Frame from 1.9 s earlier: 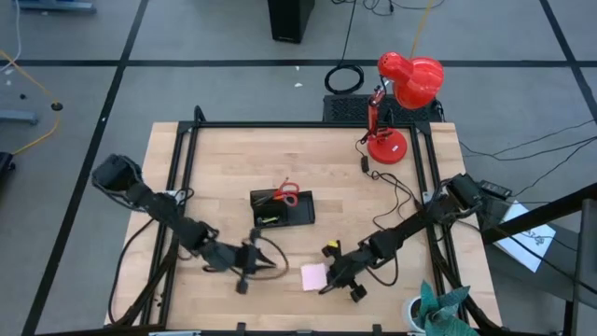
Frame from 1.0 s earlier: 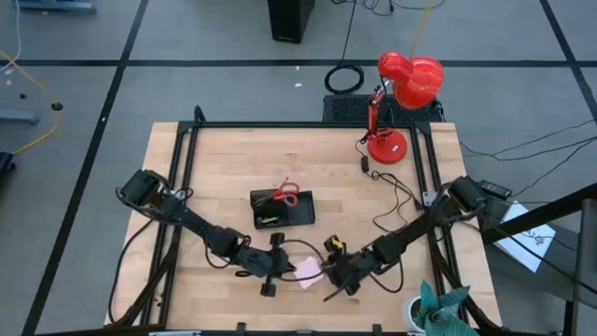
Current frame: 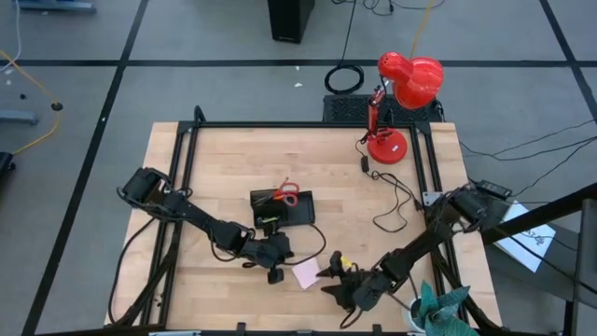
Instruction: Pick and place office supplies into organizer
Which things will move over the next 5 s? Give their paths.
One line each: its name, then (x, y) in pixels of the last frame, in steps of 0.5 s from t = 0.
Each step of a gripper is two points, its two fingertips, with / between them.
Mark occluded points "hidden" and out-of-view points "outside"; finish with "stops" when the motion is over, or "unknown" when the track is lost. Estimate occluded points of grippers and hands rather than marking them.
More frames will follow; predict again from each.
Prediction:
robot's left gripper: (294, 255)/(294, 257) (296, 252)/(296, 254) (299, 255)/(299, 257) (301, 264)/(301, 266) (301, 264)/(301, 265) (304, 268)/(304, 269) (300, 265)/(300, 266) (297, 262)/(297, 264) (292, 270)/(291, 276) (295, 260)/(293, 279) (298, 262)/(296, 277)
robot's right gripper: (321, 288)/(317, 275) (315, 286)/(312, 275) (320, 277)/(316, 266) (317, 269)/(314, 258) (316, 269)/(314, 258) (313, 269)/(310, 257) (311, 272)/(309, 264) (313, 274)/(312, 270) (311, 272)/(310, 268) stops

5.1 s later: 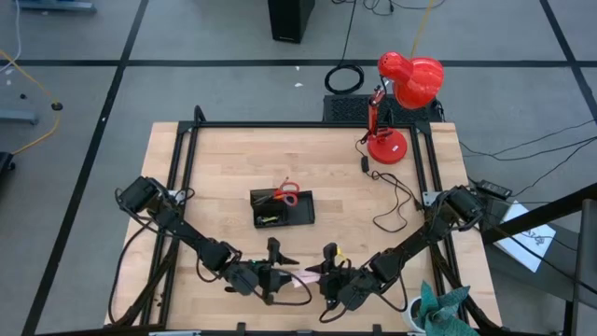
pink sticky note pad: (305, 277) (307, 279) (313, 278) (306, 276) (300, 274) (301, 268) (302, 262) (302, 262) (303, 251) (304, 233) (298, 218)
robot's left gripper: (300, 263)/(298, 277) (300, 274)/(300, 274) (302, 268)/(302, 268) (296, 272)/(296, 272) (293, 271)/(293, 271) (293, 261)/(293, 261) (296, 257)/(296, 257) (297, 258)/(297, 259) (290, 260)/(290, 264) (265, 286)/(265, 292) (252, 299)/(252, 306)
robot's right gripper: (306, 273)/(306, 269) (306, 282)/(306, 277) (311, 288)/(310, 277) (311, 281)/(311, 270) (310, 278)/(310, 267) (313, 274)/(316, 260) (305, 270)/(307, 256) (303, 263)/(303, 261) (307, 251)/(307, 251) (305, 231)/(305, 231) (299, 216)/(299, 216)

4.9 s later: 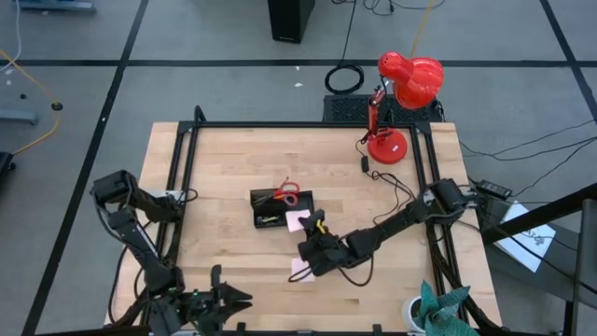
pink sticky note pad: (298, 220) (297, 209) (295, 207) (294, 205) (292, 207) (294, 208) (295, 208) (296, 208) (296, 208) (295, 212) (295, 218)
red-handled scissors: (282, 194) (282, 194) (280, 193) (279, 192) (276, 194) (273, 194) (271, 194) (271, 194) (271, 194) (271, 197) (271, 200)
robot's right gripper: (300, 219)/(300, 219) (297, 207)/(297, 207) (294, 206)/(294, 206) (296, 201)/(296, 201) (297, 211)/(297, 211) (299, 212)/(298, 210) (301, 215)/(298, 205) (302, 203)/(302, 196) (297, 173)/(297, 173) (299, 171)/(299, 171) (297, 181)/(297, 181)

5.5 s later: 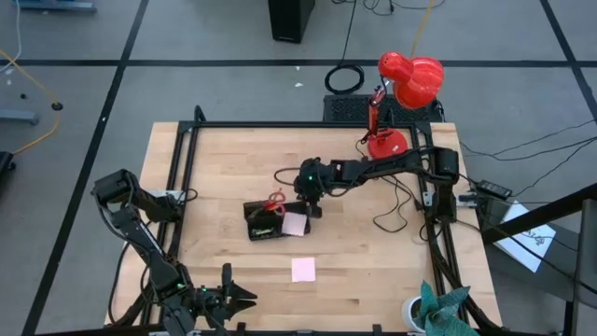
pink sticky note pad: (303, 270) (303, 270) (303, 270) (303, 270) (303, 270) (303, 270) (303, 270) (302, 268) (301, 266) (300, 260) (299, 246)
robot's left gripper: (258, 299)/(257, 305) (258, 299)/(257, 305) (257, 298)/(257, 304) (263, 296)/(262, 303) (274, 293)/(273, 300) (286, 284)/(285, 291) (291, 273)/(292, 278) (289, 262)/(291, 267) (288, 263)/(288, 268) (290, 267)/(291, 272) (287, 282)/(286, 288)
robot's right gripper: (297, 199)/(297, 199) (297, 189)/(297, 189) (304, 223)/(304, 223) (315, 273)/(312, 263) (318, 279)/(313, 270) (318, 281)/(313, 273) (326, 277)/(319, 272) (320, 270)/(313, 263) (313, 267)/(307, 260) (309, 264)/(306, 259) (311, 257)/(311, 257)

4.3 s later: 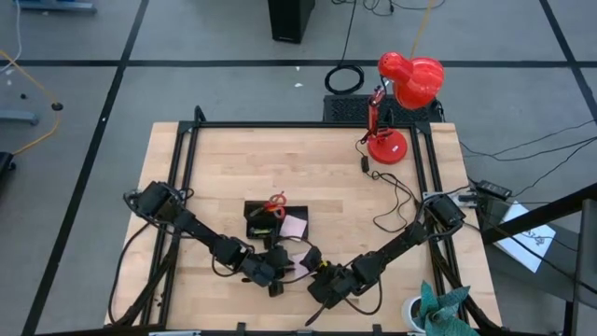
pink sticky note pad: (300, 265) (300, 252) (299, 238) (297, 229) (294, 225) (291, 221) stops
robot's left gripper: (290, 265)/(290, 271) (291, 267)/(292, 273) (271, 307)/(269, 313) (260, 311)/(258, 318) (260, 310)/(257, 316) (259, 309)/(257, 315) (259, 309)/(257, 315) (259, 308)/(257, 314) (259, 308)/(257, 314) (259, 294)/(257, 300) (265, 251)/(265, 252)
robot's right gripper: (310, 265)/(305, 258) (309, 261)/(309, 261) (306, 240)/(306, 240) (296, 223)/(296, 223) (291, 219)/(291, 219) (290, 215)/(290, 215) (288, 223)/(288, 221) (289, 226)/(287, 220) (290, 238)/(288, 232) (285, 248)/(285, 248) (286, 220)/(286, 220)

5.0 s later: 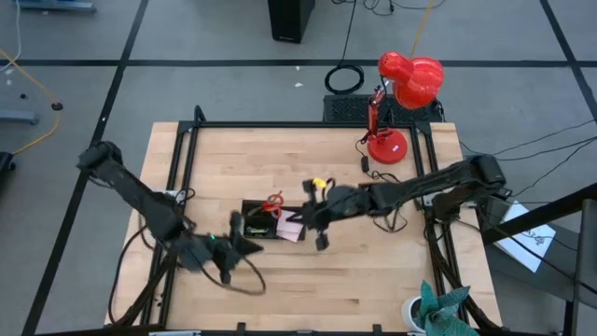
robot's left gripper: (265, 251)/(265, 252) (250, 197)/(250, 197) (247, 179)/(247, 180) (237, 193)/(237, 193) (237, 207)/(237, 207) stops
robot's right gripper: (286, 220)/(286, 220) (300, 183)/(300, 183) (327, 163)/(327, 163) (356, 178)/(356, 178) (362, 193)/(362, 193) stops

